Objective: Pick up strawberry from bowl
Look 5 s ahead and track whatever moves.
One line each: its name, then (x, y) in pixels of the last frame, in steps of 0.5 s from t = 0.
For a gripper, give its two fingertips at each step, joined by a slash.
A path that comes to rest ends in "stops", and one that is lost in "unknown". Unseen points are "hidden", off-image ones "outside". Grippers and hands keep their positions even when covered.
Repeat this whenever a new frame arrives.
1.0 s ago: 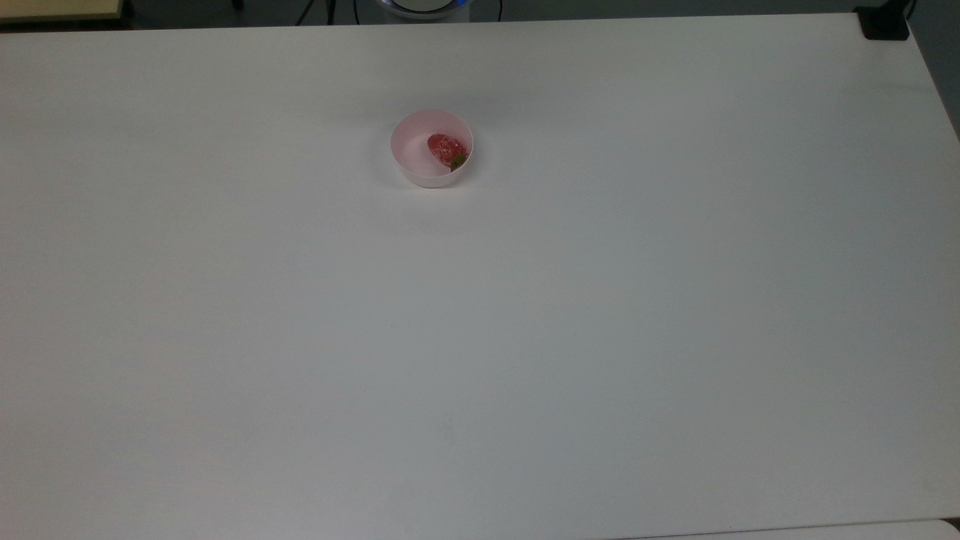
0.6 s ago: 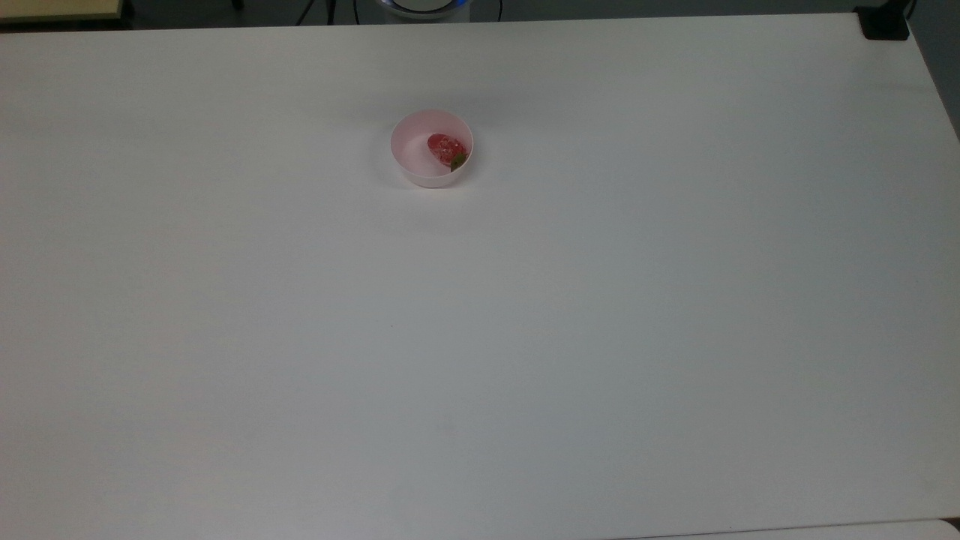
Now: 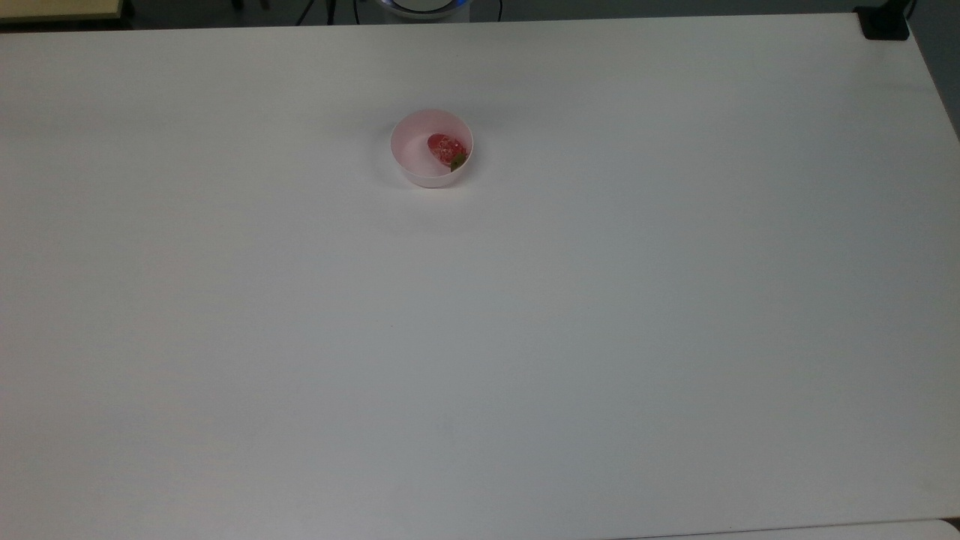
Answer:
gripper: (272, 11)/(358, 5) (340, 77)/(406, 59) (402, 116)/(436, 103) (406, 159)/(451, 138) (411, 162)/(456, 140) (426, 169)/(460, 151) (430, 173)/(459, 159) (429, 173)/(457, 159) (428, 173)/(459, 157) (432, 171)/(454, 160) (426, 165)/(450, 154)

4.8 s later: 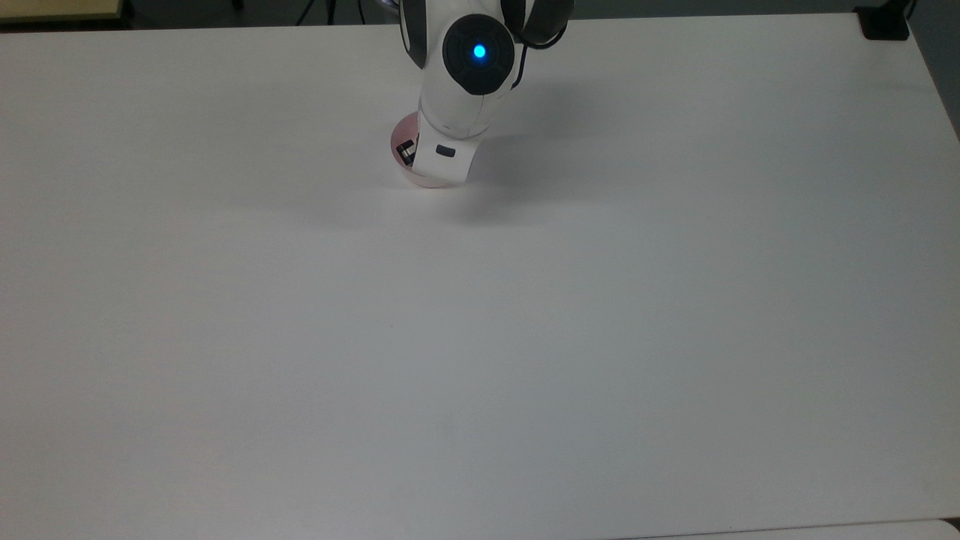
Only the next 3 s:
red toy strawberry: hidden (384, 144) (300, 160) (230, 187) (222, 199) stops
gripper: (431, 171)/(453, 160) (410, 155)/(435, 145) (280, 157)/(309, 153) (214, 195)/(241, 195) (197, 198)/(247, 199) (187, 152)/(257, 168) (264, 34)/(340, 51)

